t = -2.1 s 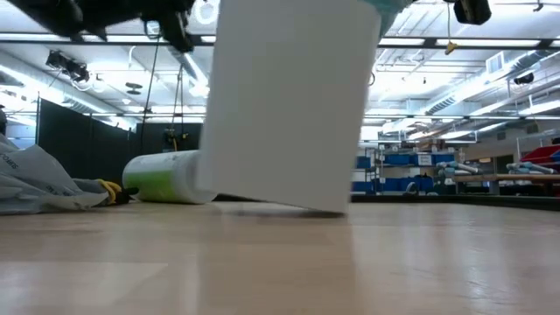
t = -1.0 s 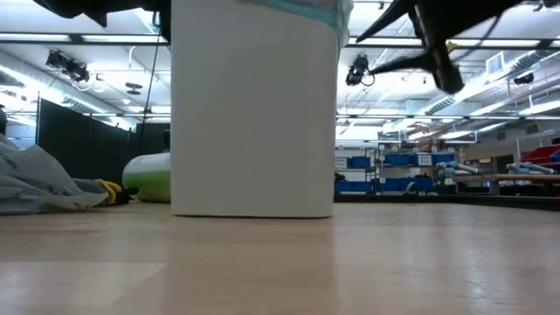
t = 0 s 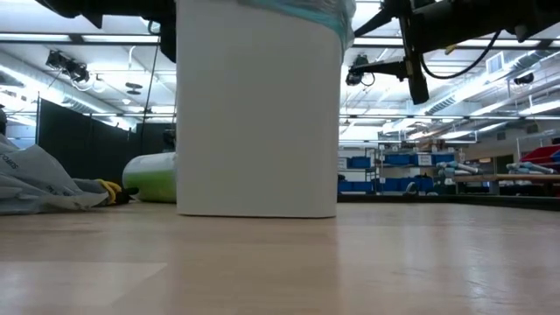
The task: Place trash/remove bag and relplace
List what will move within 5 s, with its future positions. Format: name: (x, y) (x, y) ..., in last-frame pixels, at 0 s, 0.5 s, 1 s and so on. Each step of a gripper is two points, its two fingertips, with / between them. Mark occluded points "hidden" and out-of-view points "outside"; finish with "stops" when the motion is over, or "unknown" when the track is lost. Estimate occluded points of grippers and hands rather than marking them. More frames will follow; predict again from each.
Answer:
white trash bin: (258, 105) (258, 101) (259, 97) (264, 96) (277, 100) (288, 103) stops
translucent blue trash bag: (263, 81) (265, 75) (266, 70) (267, 66) hidden hidden hidden hidden hidden hidden hidden
robot's left gripper: (232, 2)/(232, 2) (236, 11)/(236, 11) outside outside outside outside outside outside outside outside outside
robot's right gripper: (339, 42)/(346, 68) (323, 65)/(328, 85) (329, 51)/(329, 51) (347, 21)/(347, 21) outside outside outside outside outside outside outside

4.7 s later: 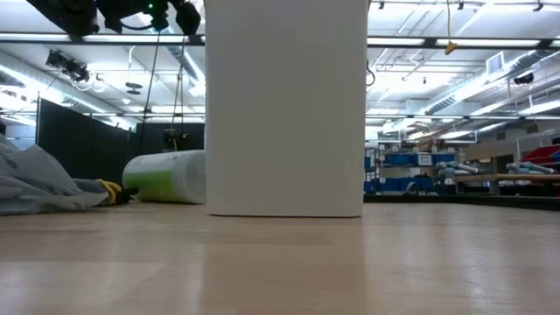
robot's right gripper: outside outside outside outside outside outside outside (341, 4)/(352, 14) (344, 36)/(354, 44) (338, 41)/(347, 50) (331, 51)/(340, 59)

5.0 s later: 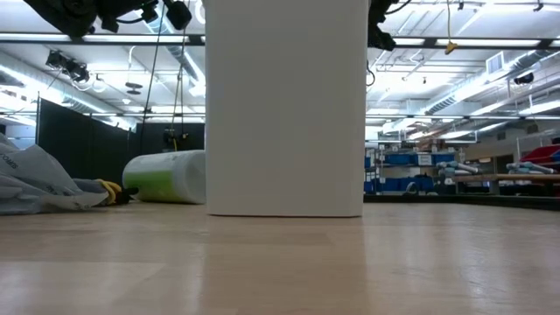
robot's right gripper: (331, 51)/(340, 59) (342, 56)/(343, 57) (343, 47)/(345, 50) (331, 51)/(342, 64) (328, 55)/(336, 65) (330, 65)/(332, 66) (326, 34)/(326, 34) (346, 42)/(344, 45) (344, 72)/(338, 77) (335, 71)/(329, 76) (330, 61)/(323, 65)

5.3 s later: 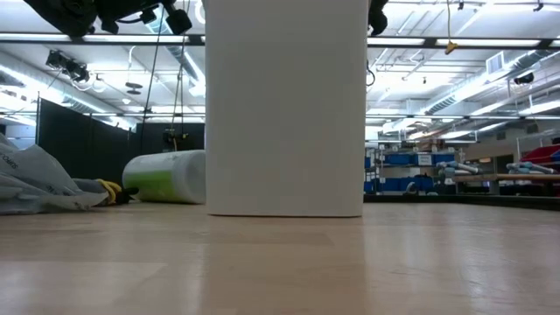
translucent blue trash bag: hidden hidden hidden hidden hidden hidden hidden hidden (172, 86) (118, 92) (87, 94)
robot's right gripper: (319, 63)/(318, 64) (314, 24)/(314, 24) outside outside outside outside outside outside outside outside outside

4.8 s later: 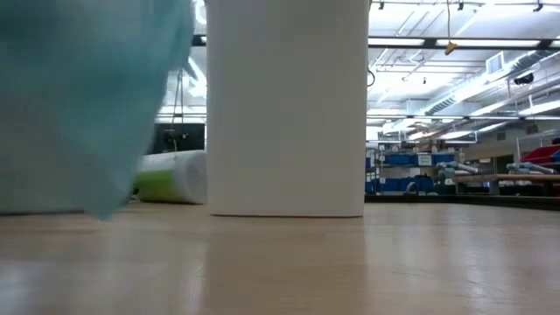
translucent blue trash bag: (77, 96) (89, 114) (91, 147) (95, 118) (70, 105) (57, 103) (59, 103) stops

